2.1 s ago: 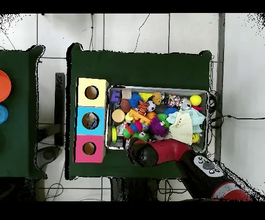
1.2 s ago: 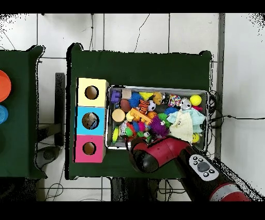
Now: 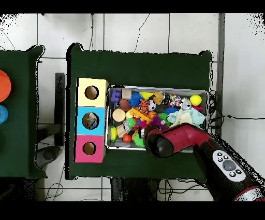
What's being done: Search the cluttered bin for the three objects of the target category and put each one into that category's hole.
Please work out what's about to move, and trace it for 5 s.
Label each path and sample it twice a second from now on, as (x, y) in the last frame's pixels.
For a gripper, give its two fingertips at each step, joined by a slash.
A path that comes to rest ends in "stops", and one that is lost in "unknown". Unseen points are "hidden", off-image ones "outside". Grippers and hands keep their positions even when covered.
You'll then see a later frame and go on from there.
long orange building block: (141, 115) (142, 111) (140, 108) (137, 106) stops
silver toy robot: (128, 127) (128, 128) (128, 128) (128, 128) (128, 128) (128, 128) (128, 129) (128, 130) (128, 130) (128, 130) (122, 129)
red ball: (127, 138) (127, 138) (127, 138) (127, 138) (127, 138) (127, 138) (127, 138) (126, 138) (126, 138) (126, 138) (121, 138)
robot gripper: (141, 129)/(144, 135) (144, 120)/(146, 127) (142, 115)/(145, 122) (139, 112)/(141, 119) (140, 113)/(142, 120) (140, 116)/(142, 123) (138, 122)/(142, 127) (138, 125)/(144, 125) (137, 125)/(144, 125) (138, 125)/(144, 125) (133, 134)/(140, 132)

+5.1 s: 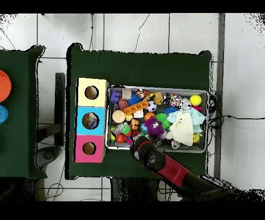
orange building block: (135, 125) (136, 126) (135, 126) (134, 125) (134, 125) (134, 126) (134, 129) (133, 131) stops
silver toy robot: (120, 129) (120, 129) (120, 129) (119, 129) (119, 128) (119, 128) (118, 127) (118, 125) stops
red ball: (120, 138) (122, 139) (121, 139) (120, 139) (120, 139) (117, 139) (114, 140) stops
robot gripper: (132, 135)/(139, 134) (132, 138)/(139, 136) (132, 138)/(138, 136) (131, 138)/(137, 136) (130, 138)/(137, 136) (129, 138)/(136, 136) (127, 138)/(134, 136) (123, 139)/(128, 135) (120, 140)/(125, 133) (119, 141)/(123, 133) (118, 141)/(122, 134)

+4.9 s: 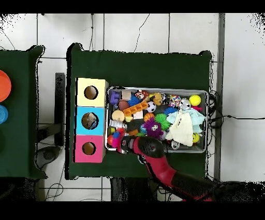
purple spiky ball: (153, 128) (156, 129) (163, 130) (162, 127) (162, 127) (160, 128) stops
green spiky ball: (141, 139) (142, 137) (150, 137) (160, 137) (161, 138) (159, 139) stops
green spiky ball: (162, 121) (163, 121) (166, 118) (165, 116) stops
cream cloth: (181, 129) (181, 129) (184, 128) (186, 126) stops
orange building block: (132, 133) (135, 130) (144, 130) (148, 132) (150, 134) (139, 132) stops
robot gripper: (118, 141)/(121, 133) (119, 141)/(123, 134) (132, 140)/(139, 139) (147, 144)/(154, 143) (164, 144)/(172, 143) (182, 148)/(192, 150) (192, 156)/(203, 160) (194, 170)/(206, 176) (192, 176)/(204, 181) (190, 172)/(202, 178) (187, 168)/(198, 172)

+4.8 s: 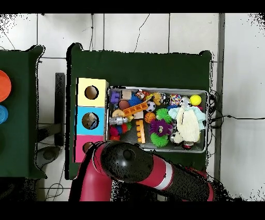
robot gripper: (188, 168)/(200, 173) (185, 167)/(196, 171) (179, 167)/(190, 170) (174, 168)/(184, 171) (170, 167)/(178, 171) (167, 161)/(173, 168) (170, 149)/(175, 158) (173, 139)/(177, 148) (170, 133)/(175, 140) (167, 123)/(175, 123) (172, 121)/(184, 117)

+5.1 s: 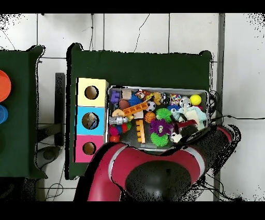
purple spiky ball: (160, 128) (160, 128) (160, 128) (149, 131) (134, 134) (129, 136) (129, 136) (128, 136) (127, 137) (125, 137) hidden
green spiky ball: (159, 139) (159, 139) (159, 139) (156, 139) (152, 139) (149, 139) (147, 139) (145, 139) (140, 139) (128, 143) (122, 144)
cream cloth: (188, 126) (188, 130) (186, 130) (182, 132) (174, 135) (170, 136) (167, 136) (163, 137) (155, 138) (143, 140) (138, 140)
light blue cloth: (191, 117) (193, 120) (193, 120) (190, 122) (186, 124) (183, 126) (182, 126) (179, 128) (172, 130) (161, 131) (153, 129)
orange building block: (140, 132) (140, 132) (140, 132) (140, 132) (139, 131) (137, 130) (136, 130) (135, 130) (134, 128) hidden hidden
white baseball: hidden hidden hidden (163, 130) (159, 130) (157, 130) (156, 130) (154, 128) (151, 126) (137, 118) (132, 114)
robot gripper: (174, 121)/(186, 117) (175, 128)/(187, 124) (174, 129)/(186, 125) (170, 131)/(182, 126) (167, 132)/(176, 128) (164, 132)/(172, 128) (162, 131)/(170, 127) (160, 130)/(168, 127) (158, 129)/(167, 125) (147, 129)/(155, 124) (139, 130)/(148, 124)

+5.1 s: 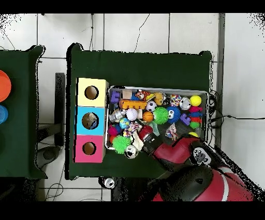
green spiky ball: (121, 144) (118, 142) (119, 142) (120, 137) stops
green spiky ball: (161, 115) (161, 115) (161, 114) (167, 112) (164, 114) stops
cream cloth: (137, 140) (130, 142) (134, 142) (188, 134) (195, 140) (196, 140) (194, 140) (190, 140) (189, 141) (187, 140) (184, 136)
light blue cloth: (152, 129) (149, 128) (151, 128) (188, 123) (192, 120) (193, 120) (191, 121) (186, 124) stops
small basketball: (148, 117) (148, 117) (149, 117) (158, 125) (159, 139) stops
white baseball: (132, 114) (132, 114) (147, 121) (175, 122) (166, 131) stops
robot gripper: (139, 130)/(147, 125) (135, 130)/(143, 124) (134, 128)/(142, 123) (174, 129)/(185, 127) (181, 126)/(196, 130) (181, 126)/(196, 130) (181, 128)/(196, 132) (177, 136)/(192, 140) (177, 141)/(192, 145) (175, 144)/(190, 148) (174, 141)/(188, 144)

